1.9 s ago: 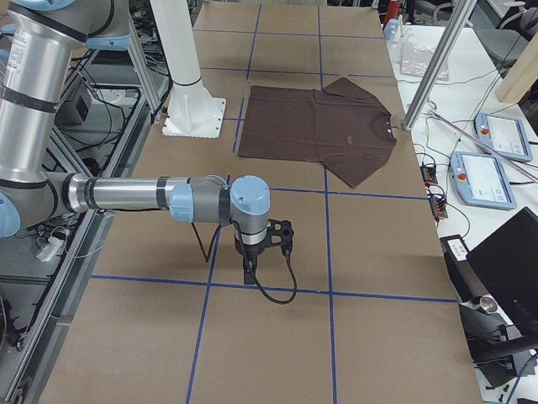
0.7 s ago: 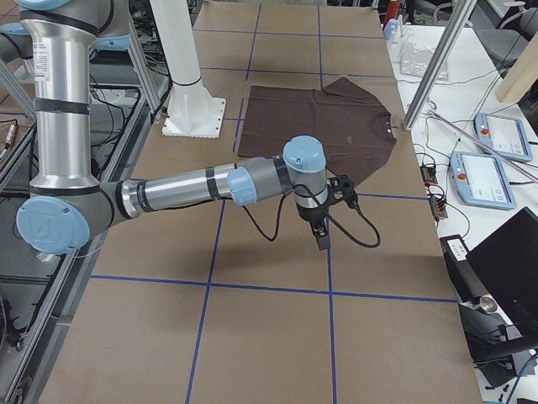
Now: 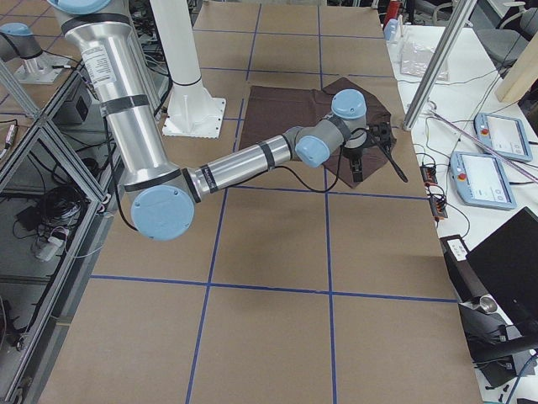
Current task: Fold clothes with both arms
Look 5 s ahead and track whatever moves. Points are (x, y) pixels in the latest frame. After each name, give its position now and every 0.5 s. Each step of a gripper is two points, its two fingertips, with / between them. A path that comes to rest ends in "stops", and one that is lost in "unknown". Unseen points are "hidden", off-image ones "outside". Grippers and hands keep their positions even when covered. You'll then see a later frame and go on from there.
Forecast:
robot's right gripper: (353, 159)/(357, 182) (357, 162)/(359, 178) (351, 170)/(352, 184) (350, 176)/(351, 188) (349, 180)/(350, 190) (350, 181)/(351, 188) (353, 180)/(353, 180) (356, 155)/(356, 155) (349, 138)/(349, 139) (353, 130)/(352, 139) (364, 128)/(366, 144)

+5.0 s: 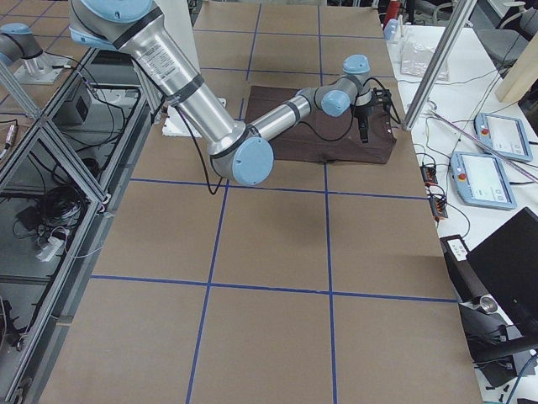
robot's left gripper: outside (334, 18)/(329, 24) (338, 50)/(339, 54) (344, 68)/(346, 72) (345, 74)/(346, 79) (345, 75)/(346, 80) (344, 76)/(345, 81) (343, 78)/(343, 82) (344, 80)/(344, 80) (348, 79)/(348, 79) (348, 88)/(349, 89)
robot's right gripper: (364, 128)/(366, 144) (366, 157)/(374, 178) (358, 189)/(368, 214) (353, 194)/(364, 219) stops

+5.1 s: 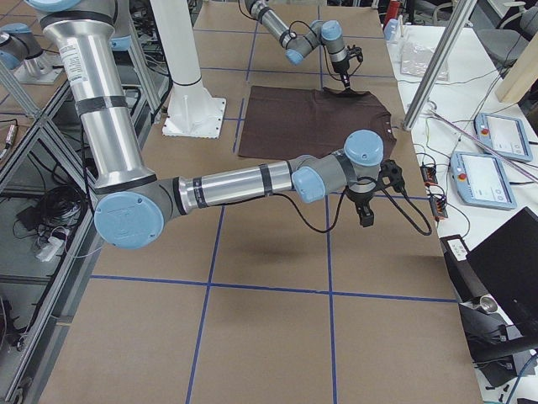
robot's left gripper: (348, 91)/(348, 91) (346, 89)/(347, 94) (328, 76)/(327, 84) (298, 70)/(295, 77) (270, 74)/(270, 80) (254, 81)/(255, 86) (253, 83)/(254, 88) (253, 86)/(254, 90) stops
robot's right gripper: (353, 197)/(363, 222) (353, 191)/(362, 216) (330, 158)/(332, 180) (286, 131)/(282, 150) (261, 126)/(255, 144) (257, 128)/(252, 146) (258, 127)/(252, 146) (258, 126)/(252, 145) (258, 126)/(252, 145) (258, 126)/(252, 145) (260, 131)/(254, 147)

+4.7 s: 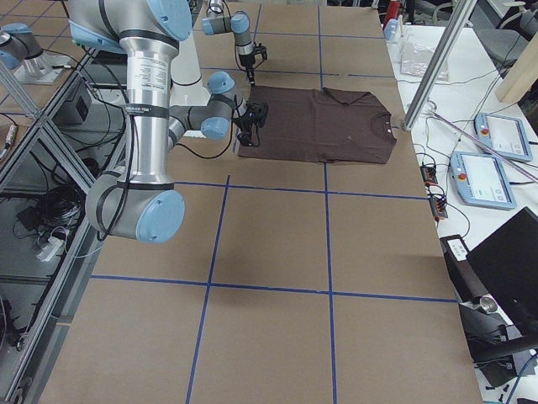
dark brown T-shirt: (318, 125) (318, 125) (318, 125) (318, 125) (318, 125) (318, 125) (318, 124) (316, 123) (305, 119) (294, 114) (300, 117)
robot's left gripper: (253, 88)/(253, 88) (253, 88)/(253, 88) (255, 87)/(255, 87) (257, 86)/(257, 86) (258, 86)/(258, 86) (258, 86)/(258, 86) (258, 85)/(258, 85) (258, 81)/(258, 81) (245, 51)/(245, 51) (246, 43)/(246, 43) (275, 45)/(275, 46)
robot's right gripper: (258, 127)/(253, 146) (259, 135)/(253, 149) (251, 142)/(247, 151) (246, 146)/(242, 154) (242, 149)/(238, 158) (240, 151)/(237, 156) (239, 155)/(239, 155) (241, 145)/(241, 145) (230, 114)/(229, 114) (230, 105)/(229, 105) (260, 105)/(260, 105)

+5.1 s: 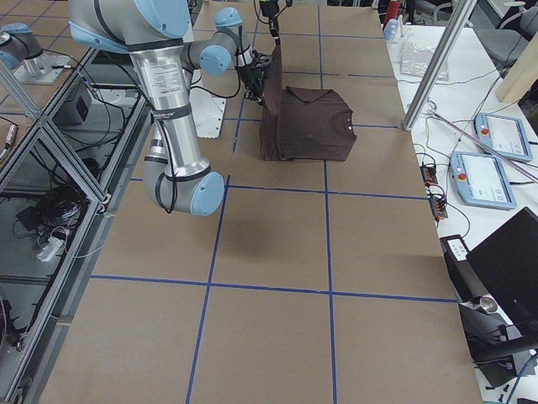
dark brown T-shirt: (303, 118) (308, 120) (311, 122) stops
robot's left gripper: (284, 45)/(284, 45) (309, 54)/(309, 55) (325, 72)/(325, 72) (333, 81)/(333, 81) (334, 83)/(334, 83) (332, 73)/(330, 81) (310, 66)/(307, 74) (289, 78)/(289, 82) (282, 85)/(283, 88) stops
robot's right gripper: (268, 106)/(268, 106) (296, 112)/(296, 112) (324, 127)/(324, 127) (336, 143)/(336, 143) (336, 150)/(336, 151) (337, 142)/(334, 151) (335, 132)/(332, 147) stops

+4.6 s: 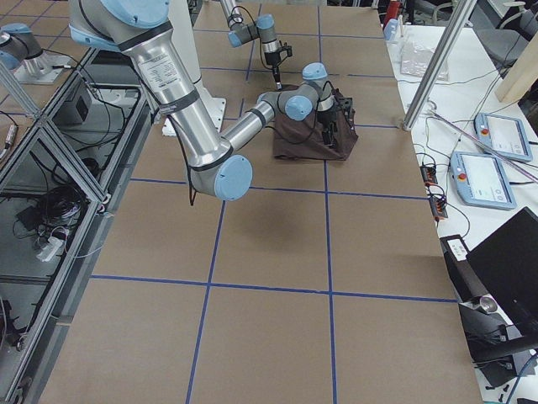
dark brown T-shirt: (314, 123) (315, 120) (315, 118) (327, 111) (340, 104) stops
robot's left gripper: (280, 89)/(280, 90) (281, 88)/(281, 88) (308, 74)/(308, 74) (344, 73)/(344, 73) (363, 71)/(363, 72) (363, 57)/(362, 64) (356, 50)/(353, 59) (353, 53)/(350, 62) stops
robot's right gripper: (335, 133)/(332, 148) (336, 133)/(333, 148) (336, 133)/(333, 148) (335, 128)/(332, 144) (333, 121)/(330, 137) (330, 116)/(326, 131) (337, 110)/(333, 121) (334, 119)/(331, 128) (333, 126)/(331, 134) stops

